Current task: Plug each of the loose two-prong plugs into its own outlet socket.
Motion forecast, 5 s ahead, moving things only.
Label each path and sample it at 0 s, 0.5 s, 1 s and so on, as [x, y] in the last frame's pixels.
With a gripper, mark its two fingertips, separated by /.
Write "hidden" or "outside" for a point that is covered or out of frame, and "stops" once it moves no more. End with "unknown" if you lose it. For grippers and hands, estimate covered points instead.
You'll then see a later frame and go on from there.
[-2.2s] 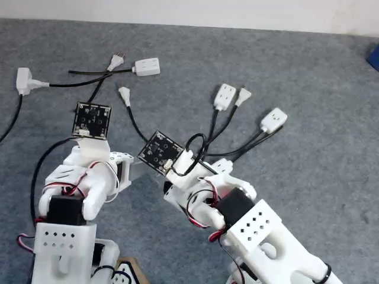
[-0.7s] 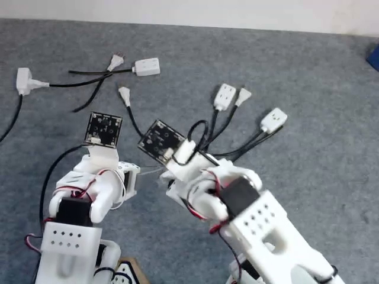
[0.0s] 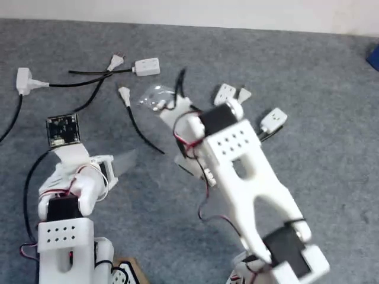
right gripper: [191, 166]/[199, 160] [197, 168]/[205, 162] [203, 170]/[212, 165] [205, 171]/[214, 166] [205, 171]/[214, 166] [204, 169]/[213, 164] [204, 169]/[213, 163] [205, 170]/[214, 165] stops

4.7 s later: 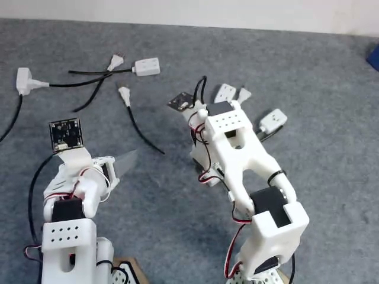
white outlet socket with black cord: [216, 173] [214, 176] [208, 182] stops
white outlet socket with black cord: [273, 121] [273, 121] [266, 125] stops
left gripper: [93, 165]/[137, 150] [93, 165]/[137, 150] [93, 165]/[137, 150] [87, 162]/[133, 147] [95, 163]/[144, 160] [102, 165]/[152, 170] [103, 167]/[151, 168] [103, 168]/[151, 167] [109, 174]/[159, 175] [108, 173]/[158, 173] [105, 171]/[154, 170]
right gripper: [207, 170]/[216, 165] [207, 171]/[216, 166] [198, 160]/[207, 155] [188, 167]/[197, 161] [178, 176]/[185, 169] [172, 181]/[179, 173] [171, 180]/[178, 173] [170, 179]/[177, 172] [182, 172]/[190, 165] [193, 179]/[202, 172] [198, 186]/[207, 180]

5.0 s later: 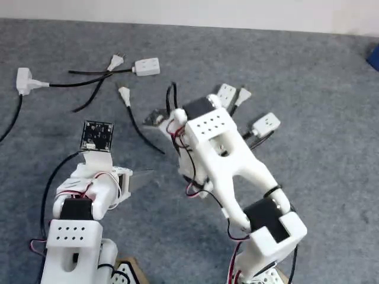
right gripper: [198, 186]/[207, 180] [195, 170]/[204, 165] [202, 175]/[211, 170] [202, 181]/[210, 175] [201, 184]/[210, 179] [199, 178]/[208, 173] [198, 174]/[207, 168] [202, 172]/[211, 167] [203, 174]/[211, 169] [201, 176]/[210, 171] [202, 183]/[211, 178]

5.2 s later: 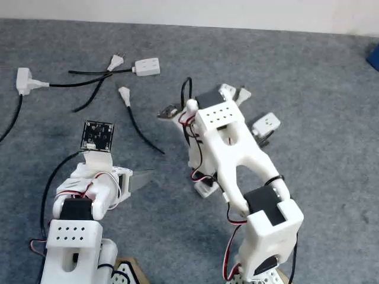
white outlet socket with black cord: [208, 184] [208, 184] [208, 184] [208, 184] [215, 190] [218, 193] stops
left gripper: [105, 171]/[154, 170] [105, 171]/[154, 170] [105, 171]/[154, 170] [105, 171]/[153, 169] [105, 171]/[153, 169] [105, 171]/[153, 170] [105, 170]/[153, 168] [141, 181]/[179, 197] [183, 187]/[204, 218] [203, 188]/[212, 219] [210, 188]/[216, 213]
right gripper: [202, 186]/[211, 181] [201, 186]/[210, 181] [201, 187]/[210, 182] [201, 188]/[210, 182] [206, 193]/[217, 186] [202, 178]/[218, 170] [265, 161]/[286, 160] [288, 182]/[308, 185] [276, 204]/[295, 208] stops

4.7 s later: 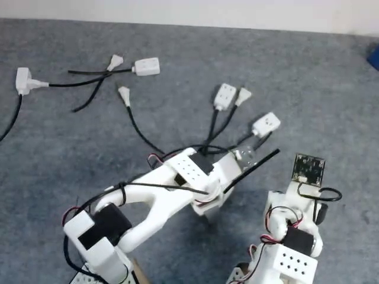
white outlet socket with black cord: [218, 193] [218, 192] [214, 181] hidden hidden hidden [1, 137] stops
white two-prong plug with black cord: [218, 196] hidden hidden hidden hidden hidden [11, 135] stops
left gripper: [207, 189]/[213, 218] [211, 187]/[217, 209] [210, 174]/[218, 189] [131, 108]/[143, 121] outside outside outside [54, 102]/[90, 102] [91, 96]/[126, 95] [138, 88]/[176, 91] [178, 86]/[217, 95]

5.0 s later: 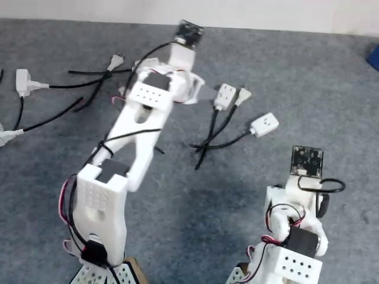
left gripper: [178, 86]/[217, 95] [200, 102]/[227, 114] [209, 103]/[226, 114] [196, 99]/[209, 109] [168, 93]/[181, 103] [158, 109]/[169, 120] [159, 141]/[167, 155] [160, 173]/[165, 189] [158, 182]/[163, 204] [151, 173]/[168, 206] [125, 162]/[153, 194]
right gripper: [277, 201]/[296, 204] [265, 191]/[285, 190] [268, 189]/[288, 190] [269, 189]/[289, 190] [268, 192]/[287, 192] [267, 193]/[287, 193] [267, 193]/[287, 193] [267, 193]/[287, 193] [267, 193]/[287, 193] [264, 190]/[283, 190] [238, 169]/[257, 166]

